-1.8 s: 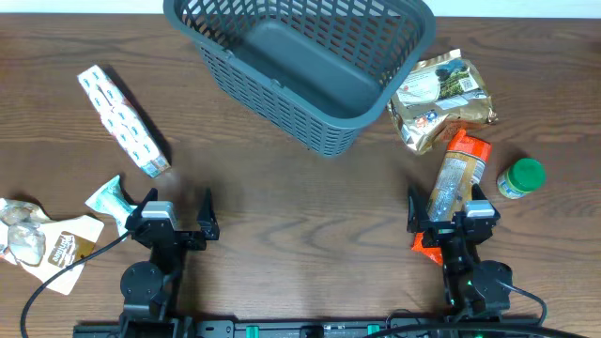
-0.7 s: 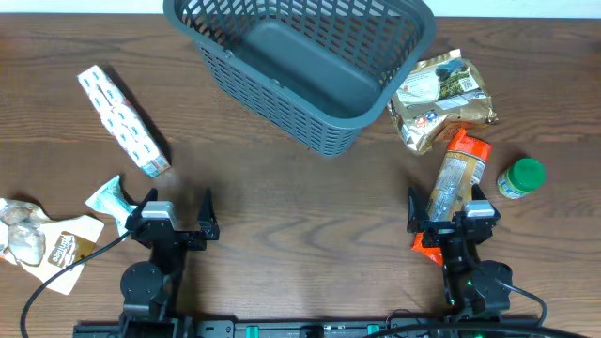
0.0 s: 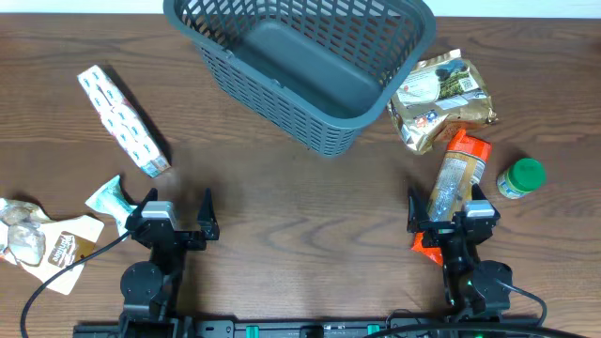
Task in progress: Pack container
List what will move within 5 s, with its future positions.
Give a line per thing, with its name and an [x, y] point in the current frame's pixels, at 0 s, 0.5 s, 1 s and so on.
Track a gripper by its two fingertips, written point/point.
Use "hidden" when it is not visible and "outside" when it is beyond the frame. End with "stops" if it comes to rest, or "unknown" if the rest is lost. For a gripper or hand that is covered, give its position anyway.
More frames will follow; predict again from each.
grey plastic basket: [302, 64] [302, 64] [302, 64] [302, 64] [302, 64] [302, 64] [302, 64] [302, 64] [302, 63] [300, 62] [289, 62]
left gripper: [153, 189]/[208, 189] [153, 189]/[208, 189] [159, 191]/[211, 191] [184, 143]/[199, 134] [189, 147]/[190, 115] [183, 107]/[178, 60] [205, 62]/[207, 18] [226, 52]/[233, 12] [220, 52]/[227, 12] [220, 55]/[227, 18] [219, 68]/[228, 34]
right gripper: [412, 188]/[475, 186] [411, 188]/[474, 186] [397, 192]/[452, 186] [418, 207]/[401, 168] [439, 172]/[421, 137] [439, 135]/[419, 100] [413, 151]/[379, 118] [384, 162]/[347, 139] [362, 152]/[333, 137] [354, 150]/[328, 137] [353, 145]/[327, 131]

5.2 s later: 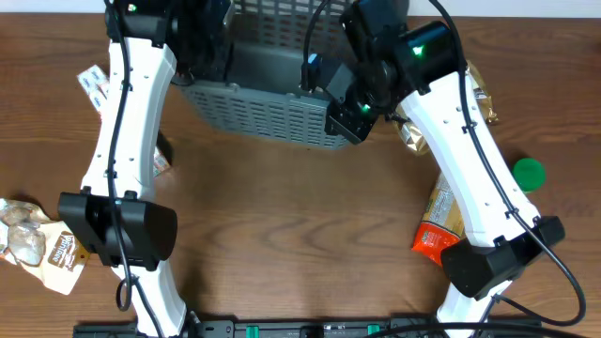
gold foil bag: [439, 99] [439, 99] [439, 99] [439, 99] [439, 99] [439, 99] [439, 98] [436, 97] [443, 87] [461, 46] [357, 2]
left gripper: [216, 75]/[226, 42] [223, 78]/[235, 44] [219, 84]/[229, 42] [174, 97]/[171, 51] [149, 102]/[140, 56] [149, 102]/[140, 56] [149, 103]/[140, 57] [149, 105]/[140, 59] stops
right gripper: [353, 142]/[328, 128] [357, 141]/[332, 125] [349, 133]/[323, 112] [450, 91]/[448, 63] [500, 84]/[520, 49] [485, 136]/[453, 84] [455, 131]/[428, 95] [439, 122]/[424, 102] [451, 112]/[439, 97] [480, 71]/[471, 53] [394, 26]/[387, 8]

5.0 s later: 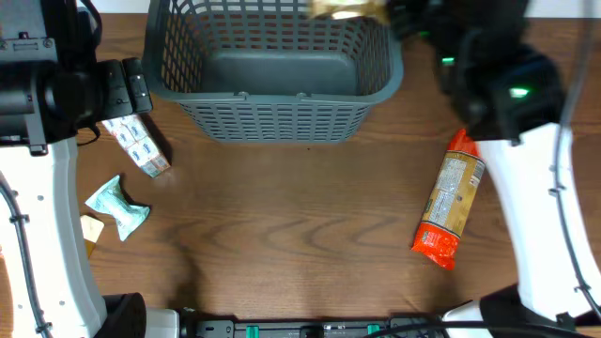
gold foil bag: [357, 2] [269, 44] [272, 56] [277, 64] [282, 72] stops
orange spaghetti packet: [453, 199] [453, 199] [453, 199] [453, 199] [453, 199] [453, 199] [453, 199] [453, 199] [451, 196] [478, 126] hidden
right gripper: [394, 26]/[387, 8] [300, 64]/[285, 36] [299, 79]/[283, 39] [379, 66]/[380, 27] [460, 54]/[478, 14] [481, 105]/[509, 72] [440, 166]/[479, 185] [428, 186]/[469, 208] [436, 199]/[458, 212] [462, 132]/[486, 141] [421, 81]/[435, 77]

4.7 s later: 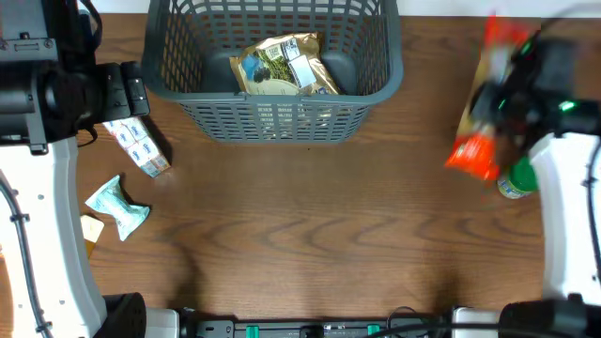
orange spaghetti packet: [489, 98] hidden hidden hidden hidden [292, 87] stops
right gripper: [472, 105]/[498, 113] [386, 66]/[393, 53] [321, 33]/[314, 4] [339, 29]/[332, 3] [357, 26]/[350, 2] [492, 38]/[498, 4] [531, 97]/[557, 71] [523, 138]/[562, 162] [502, 154]/[542, 208] [497, 161]/[534, 209] [498, 167]/[529, 205]

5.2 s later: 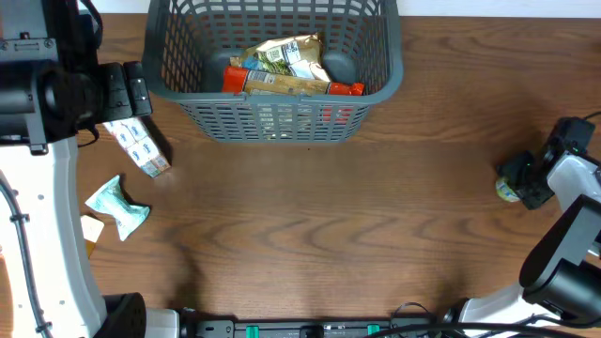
green-lidded jar: [517, 182] hidden hidden [338, 49] [336, 57] [336, 67] stops
white tissue multipack: [124, 121] [124, 121] [124, 121] [124, 121] [124, 121] [124, 121] [124, 121] [124, 121] [124, 121] [123, 121] [115, 107]
left gripper: [149, 112]/[140, 65] [149, 112]/[140, 65] [149, 112]/[140, 65] [149, 112]/[140, 65] [149, 112]/[140, 65] [149, 112]/[140, 65] [113, 88]/[88, 45] [96, 85]/[95, 51] [102, 108]/[138, 82] [109, 124]/[138, 104] [101, 113]/[127, 96]
right gripper: [499, 169]/[528, 204] [483, 64]/[498, 84] [377, 9]/[398, 43] [341, 27]/[345, 62] [321, 25]/[318, 76] [315, 15]/[323, 52] [442, 16]/[459, 27] [513, 19]/[533, 23] [515, 21]/[536, 25] [514, 23]/[537, 27] [524, 27]/[546, 33]

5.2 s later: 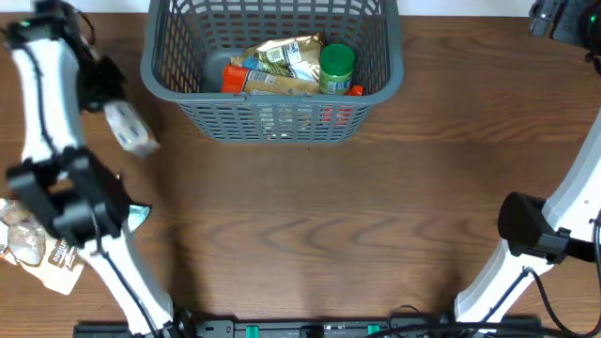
white tissue multipack: [110, 98] [104, 44] hidden [263, 38] [257, 46] stops
small teal packet: [117, 207] [117, 207] hidden [117, 207] hidden hidden [117, 207] [117, 207] [118, 207] [121, 204] [133, 195]
left gripper: [96, 105]/[122, 87] [106, 57]/[130, 34] [215, 28]/[223, 6] [260, 50]/[263, 18] [242, 52]/[251, 12] [132, 101]/[150, 69] [74, 159]/[99, 128] [93, 198]/[123, 161] [103, 221]/[138, 185] [112, 211]/[133, 191] [123, 204]/[141, 185]
right gripper: [532, 28]/[552, 36] [536, 32]/[557, 40] [532, 34]/[554, 41] [531, 35]/[553, 42] [529, 37]/[552, 43] stops

